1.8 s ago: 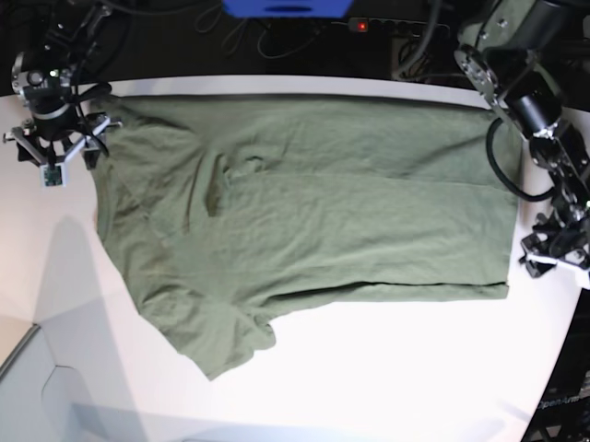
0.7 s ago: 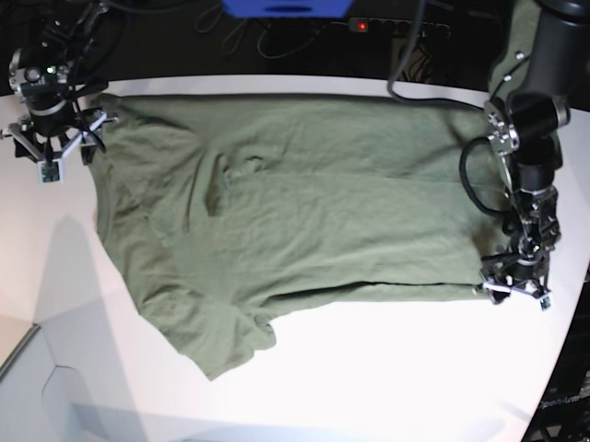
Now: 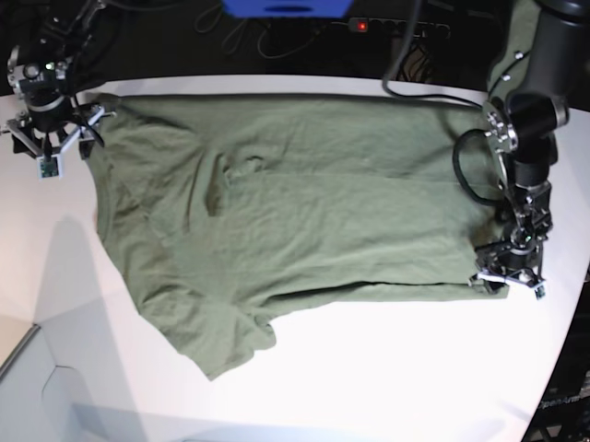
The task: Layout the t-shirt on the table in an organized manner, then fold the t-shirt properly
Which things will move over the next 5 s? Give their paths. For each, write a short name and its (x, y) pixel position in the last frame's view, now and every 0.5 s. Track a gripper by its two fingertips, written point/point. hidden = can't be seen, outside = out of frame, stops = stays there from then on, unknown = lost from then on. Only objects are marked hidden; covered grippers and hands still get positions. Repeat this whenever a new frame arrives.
green t-shirt: (295, 212) (295, 212) (295, 212) (295, 212) (295, 212) (293, 210) (284, 199) (276, 181) (274, 170) stops
robot's left gripper: (506, 285)/(488, 295) (496, 286)/(495, 287) (499, 280)/(498, 281) (499, 281)/(498, 282) (500, 278)/(498, 279) (498, 287)/(496, 288) (491, 274)/(489, 275) (504, 235)/(502, 235) (501, 207)/(499, 207) (492, 186)/(491, 186) (496, 178)/(482, 182)
robot's right gripper: (83, 158)/(49, 162) (70, 224)/(34, 228) (145, 302)/(115, 308) (141, 311)/(112, 312) (149, 299)/(122, 297) (106, 314)/(105, 314) (86, 290)/(85, 290) (69, 255)/(68, 254) (66, 221)/(65, 221) (85, 181)/(84, 181) (53, 185)/(23, 178)

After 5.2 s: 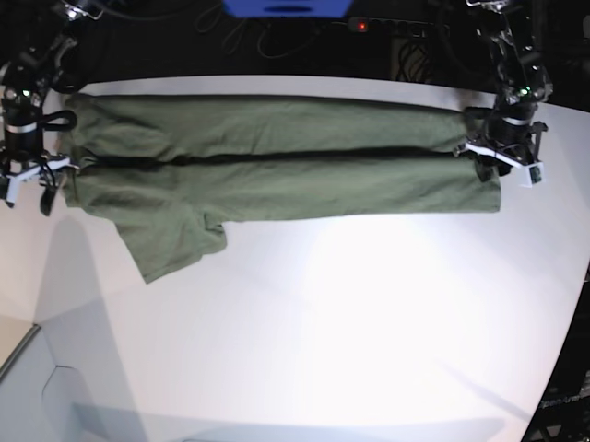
green t-shirt: (271, 166) (271, 166) (271, 166) (274, 164) (277, 162) (280, 158) (280, 158) (280, 159) (287, 161) (296, 169) (289, 176)
robot's left gripper: (496, 178)/(480, 182) (495, 177)/(479, 181) (497, 177)/(481, 182) (497, 178)/(481, 182) (497, 178)/(481, 182) (499, 186)/(483, 191) (501, 184)/(483, 189) (499, 177)/(467, 186) (484, 179)/(481, 180) (510, 242)/(507, 243) (415, 240)/(411, 240)
robot's right gripper: (46, 213)/(15, 206) (162, 263)/(131, 267) (153, 278)/(125, 277) (156, 261)/(155, 261) (110, 247)/(108, 247) (90, 189)/(89, 189) (112, 168)/(111, 167) (119, 170)/(118, 170) (131, 174)/(129, 174) (167, 174)/(166, 174) (175, 177)/(174, 177)

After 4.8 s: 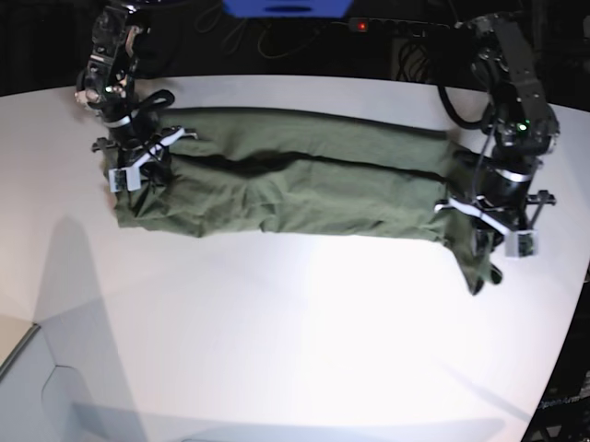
green t-shirt: (299, 179) (275, 173) (267, 174) (267, 174) (267, 174) (267, 174) (267, 174) (266, 180) (267, 179) (269, 179) (275, 182)
robot's left gripper: (481, 253)/(477, 253) (344, 211)/(340, 210) (303, 215)/(300, 213) (307, 209)/(293, 203) (319, 238)/(297, 229) (390, 207)/(388, 207) (390, 208)/(389, 208) (390, 207)/(388, 207) (391, 208)/(390, 208) (433, 216)/(431, 216) (416, 192)/(416, 192)
robot's right gripper: (170, 176)/(169, 176) (175, 177)/(174, 177) (175, 177)/(174, 177) (175, 176)/(174, 177) (175, 177)/(173, 177) (178, 170)/(159, 172) (145, 185)/(112, 183) (145, 187)/(113, 184) (148, 184)/(144, 184) (133, 201)/(129, 201) (156, 209)/(151, 210)

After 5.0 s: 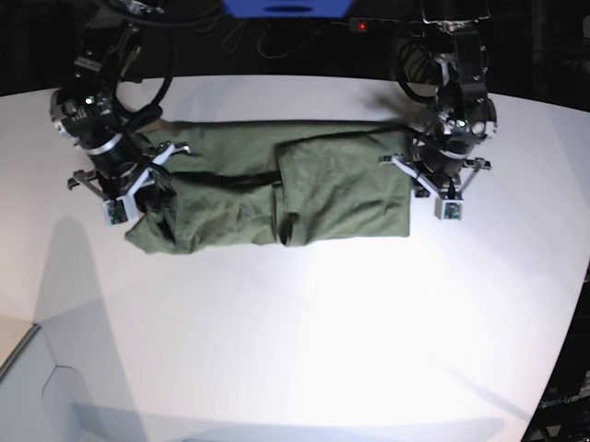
green t-shirt: (275, 182) (300, 185) (325, 188) (332, 189) (332, 189) (333, 185) stops
robot's left gripper: (416, 192)/(416, 192) (414, 193)/(414, 193) (414, 193)/(413, 193) (413, 193)/(413, 193) (413, 194)/(413, 194) (445, 186)/(445, 186) (459, 173)/(459, 173) (475, 155)/(475, 155) (484, 180)/(482, 180) (472, 194)/(455, 197) (477, 193)/(444, 198)
robot's right gripper: (156, 209)/(151, 210) (264, 216)/(259, 219) (349, 194)/(346, 198) (373, 198)/(370, 203) (400, 189)/(383, 217) (343, 211)/(316, 239) (377, 211)/(357, 236) (424, 190)/(411, 219) (372, 290)/(343, 316) (299, 217)/(283, 228) (304, 228)/(284, 241)

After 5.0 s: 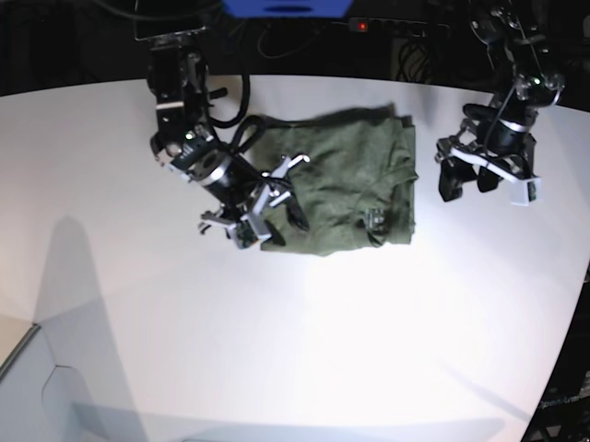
green t-shirt: (335, 182) (335, 182) (335, 182) (323, 182) (304, 188) (284, 199) (259, 200) (240, 201) (240, 207) stops
robot's left gripper: (477, 193)/(444, 198) (430, 195)/(395, 199) (420, 185)/(381, 195) (382, 197)/(346, 201) (356, 209)/(350, 209) (314, 255)/(310, 249) (246, 261)/(244, 254) (238, 255)/(237, 245) (218, 321)/(207, 272) (337, 379)/(306, 340) (494, 251)/(494, 251)
robot's right gripper: (304, 228)/(284, 241) (290, 213)/(267, 227) (287, 213)/(264, 228) (286, 215)/(263, 229) (227, 238)/(201, 250) (163, 210)/(137, 217) (112, 171)/(87, 174) (111, 168)/(87, 170) (113, 169)/(88, 171) (125, 186)/(101, 189) (180, 195)/(178, 195)

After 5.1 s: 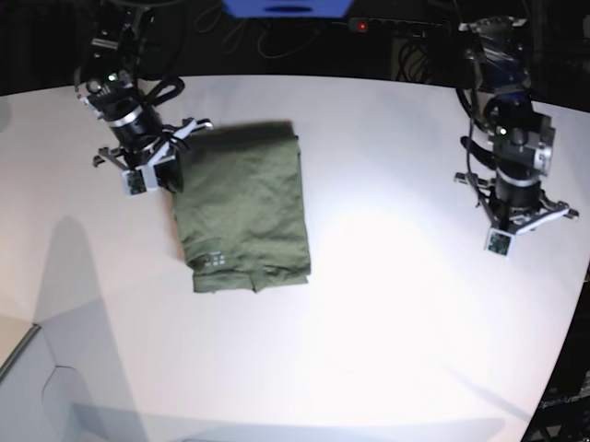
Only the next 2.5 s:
robot's left gripper: (507, 235)/(507, 235) (508, 174)/(508, 174) (434, 85)/(434, 85) (417, 20)/(417, 20) (413, 10)/(413, 10) (418, 24)/(418, 24)
robot's right gripper: (181, 191)/(178, 192) (166, 180)/(164, 180) (64, 116)/(63, 116) (98, 50)/(97, 50) (157, 30)/(157, 29) (163, 18)/(162, 17)

